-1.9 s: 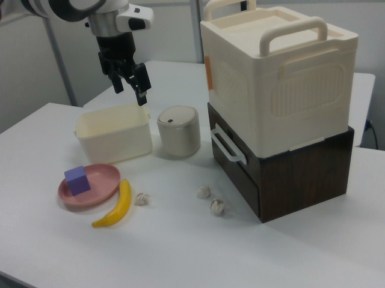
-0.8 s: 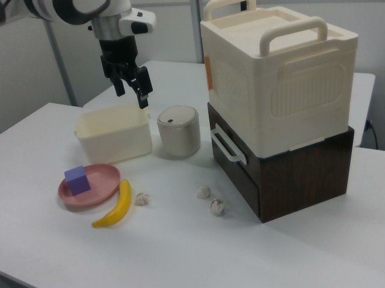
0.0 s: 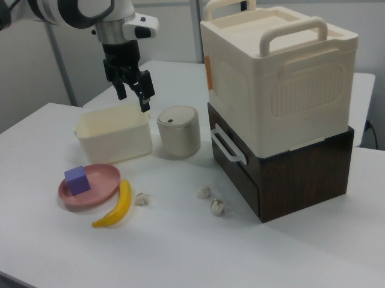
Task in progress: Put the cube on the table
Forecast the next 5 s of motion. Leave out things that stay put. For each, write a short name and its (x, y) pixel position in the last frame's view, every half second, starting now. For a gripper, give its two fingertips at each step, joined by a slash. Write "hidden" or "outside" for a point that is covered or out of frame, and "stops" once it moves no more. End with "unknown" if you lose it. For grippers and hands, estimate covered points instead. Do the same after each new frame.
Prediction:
purple cube: (78, 181) (78, 181) (78, 181) (78, 181) (78, 181) (78, 181) (79, 181) (92, 180) (101, 180) (104, 181) (106, 183)
pink plate: (90, 185) (90, 185) (90, 185) (90, 185) (90, 185) (90, 185) (90, 186) (94, 189) (97, 191) (99, 192) (101, 193)
gripper: (145, 110)/(124, 100) (133, 119)/(107, 112) (112, 146)/(84, 144) (85, 170)/(56, 170) (83, 184)/(57, 185) (84, 179)/(67, 173) (79, 179)/(71, 171) (79, 185)/(74, 176) (81, 185)/(79, 181) (89, 176)/(87, 170) (95, 175)/(91, 166)

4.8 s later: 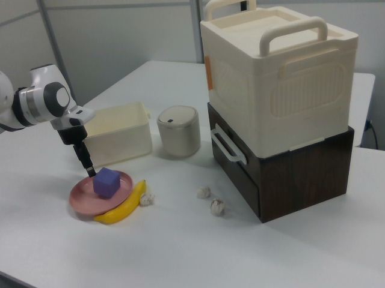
purple cube: (106, 182) (105, 184) (103, 185) (104, 186) (104, 186) (105, 187) (103, 189) (121, 183) (143, 175) (154, 177) (158, 185)
gripper: (93, 176)/(89, 166) (97, 170)/(94, 160) (96, 175)/(98, 165) (95, 184)/(103, 173) (101, 185)/(109, 174) (100, 190)/(109, 178) (103, 194)/(109, 187) (115, 185)/(121, 177) (145, 178)/(151, 170) (150, 174)/(162, 160) (151, 171)/(162, 156)

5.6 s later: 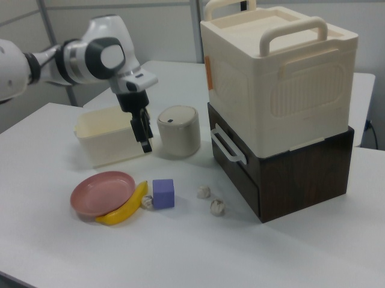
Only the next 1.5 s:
gripper: (149, 152)/(151, 139) (146, 131)/(130, 125) (145, 107)/(122, 99) (148, 107)/(124, 98)

